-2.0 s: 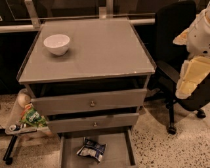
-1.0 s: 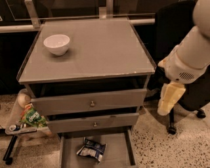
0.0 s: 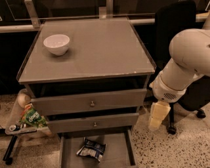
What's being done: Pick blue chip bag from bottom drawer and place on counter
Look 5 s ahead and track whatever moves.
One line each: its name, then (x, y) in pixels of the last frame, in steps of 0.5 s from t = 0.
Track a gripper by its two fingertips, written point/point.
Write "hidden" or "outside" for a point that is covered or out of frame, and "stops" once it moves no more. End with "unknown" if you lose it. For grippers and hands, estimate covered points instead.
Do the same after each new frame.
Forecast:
robot gripper with yellow fingers: (152, 129)/(150, 86) (135, 144)/(137, 105) (120, 156)/(126, 122) (117, 157)/(123, 126) (113, 159)/(120, 130) (110, 161)/(118, 135) (108, 161)/(116, 137) (103, 161)/(111, 138) (97, 160)/(105, 138) (96, 161)/(103, 140) (94, 162)/(101, 142)

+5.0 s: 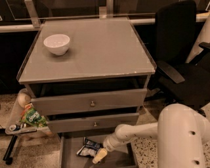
blue chip bag: (93, 150) (93, 150) (93, 150) (93, 150) (93, 150) (93, 150) (92, 151) (90, 153) (89, 153) (91, 151) (94, 145)
robot gripper with yellow fingers: (94, 162)/(101, 142) (93, 161)/(99, 142) (91, 160)/(98, 142) (89, 160)/(96, 143) (88, 162)/(94, 144) (88, 162)/(94, 145) (88, 161)/(93, 147) (89, 159)/(91, 151) (89, 157)/(91, 153) (91, 155)/(92, 151) (95, 150)/(96, 145)

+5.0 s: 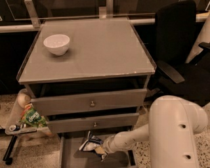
blue chip bag: (94, 145) (96, 145) (98, 145) (104, 147) (106, 145) (106, 146) (106, 142) (106, 139) (107, 130) (109, 117) (111, 104)
robot gripper with yellow fingers: (95, 150)/(96, 145) (97, 150)/(98, 145) (99, 150)/(100, 145) (104, 152)/(106, 147) (107, 151)/(108, 145) (107, 153)/(109, 146) (107, 149)/(109, 142) (108, 147)/(109, 140) (109, 138)/(110, 130) (110, 126)/(112, 118) (112, 113)/(114, 105)

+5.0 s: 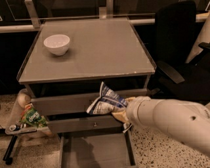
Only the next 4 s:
blue chip bag: (111, 104) (116, 79) (114, 60) (108, 46) (101, 44) (98, 46) (98, 47) stops
robot gripper with yellow fingers: (112, 113)/(114, 105) (117, 88)/(119, 80) (115, 68)/(117, 61) (108, 53)/(110, 46) (102, 52)/(103, 45) (98, 54)/(100, 47) (98, 54)/(100, 48) (97, 57)/(101, 46) (94, 62)/(102, 40)

